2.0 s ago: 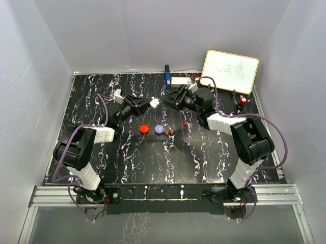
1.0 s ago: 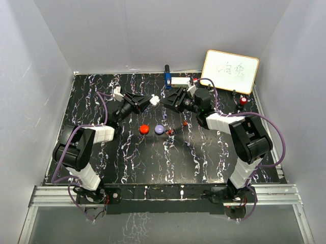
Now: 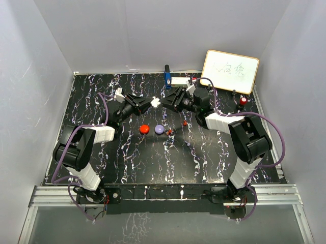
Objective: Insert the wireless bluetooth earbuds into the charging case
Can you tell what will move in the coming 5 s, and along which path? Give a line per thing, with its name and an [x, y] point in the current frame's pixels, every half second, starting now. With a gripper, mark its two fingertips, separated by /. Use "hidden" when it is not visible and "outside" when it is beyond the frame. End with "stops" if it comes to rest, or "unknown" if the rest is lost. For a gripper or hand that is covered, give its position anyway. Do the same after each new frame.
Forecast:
white charging case: [155, 102] [155, 103] [155, 102] [153, 101] [151, 101] [151, 101] [151, 100] [151, 100] [150, 101] [147, 102] [144, 103]
robot's left gripper: [154, 100]/[153, 98] [154, 101]/[154, 99] [154, 100]/[154, 98] [152, 100]/[152, 97] [148, 100]/[148, 97] [149, 99]/[149, 97] [149, 99]/[149, 97] [149, 100]/[149, 97] [149, 102]/[148, 99] [140, 103]/[140, 101] [140, 103]/[140, 100]
robot's right gripper: [159, 101]/[163, 104] [159, 102]/[162, 105] [159, 101]/[162, 105] [166, 102]/[172, 104] [154, 110]/[165, 106] [151, 112]/[162, 107] [150, 108]/[161, 104] [150, 106]/[161, 102] [153, 105]/[164, 102] [166, 103]/[182, 101] [166, 113]/[181, 111]

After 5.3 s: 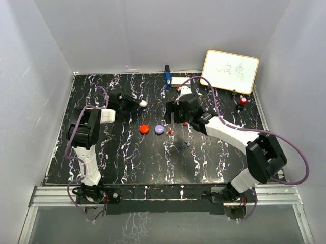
red charging case: [144, 129] [144, 129] [144, 129] [143, 129] [142, 130] [141, 130] [140, 130] [137, 130] [136, 130] hidden hidden
robot's left gripper: [140, 103]/[141, 101] [136, 107]/[139, 101] [127, 108]/[133, 96] [118, 115]/[128, 105] [115, 124]/[125, 113] [118, 132]/[127, 121] [118, 131]/[126, 119] [116, 131]/[124, 120] [114, 130]/[122, 118] [117, 129]/[124, 118] [115, 129]/[121, 117]
robot's right gripper: [165, 117]/[179, 115] [155, 123]/[168, 119] [142, 125]/[154, 120] [138, 134]/[149, 130] [132, 141]/[143, 136] [138, 129]/[149, 125] [135, 133]/[147, 128] [131, 137]/[142, 132] [134, 134]/[145, 128] [135, 133]/[145, 125] [134, 134]/[142, 126]

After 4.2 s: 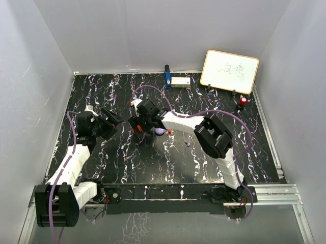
red charging case: [137, 129] hidden hidden hidden [144, 120] [143, 119] [144, 119] [144, 119] [144, 116] [145, 112] [146, 113]
robot's left gripper: [117, 129]/[124, 118] [117, 129]/[123, 118] [115, 129]/[120, 118] [121, 127]/[124, 118] [134, 125]/[137, 119] [137, 120]/[140, 116] [142, 120]/[144, 117] [143, 119]/[144, 118] [143, 116]/[144, 114] [143, 112]/[144, 110] [145, 111]/[145, 110]
robot's right gripper: [135, 133]/[146, 126] [134, 133]/[143, 125] [134, 133]/[141, 127] [142, 135]/[147, 129] [141, 122]/[146, 117] [142, 122]/[147, 117] [142, 123]/[147, 118] [142, 123]/[147, 117] [158, 106]/[168, 103] [149, 114]/[160, 112] [149, 116]/[160, 114]

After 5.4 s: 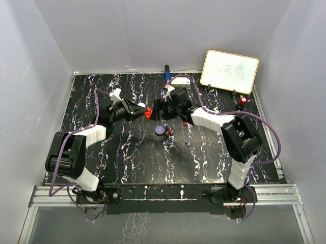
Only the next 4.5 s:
robot's left gripper: [147, 111]/[148, 110] [148, 110]/[148, 108] [148, 104]/[149, 103] [148, 109]/[148, 107] stops
robot's right gripper: [150, 118]/[161, 116] [151, 116]/[163, 114] [164, 113]/[178, 111] [172, 123]/[182, 121] [175, 127]/[186, 125] [180, 125]/[190, 123] [181, 123]/[189, 122] stops

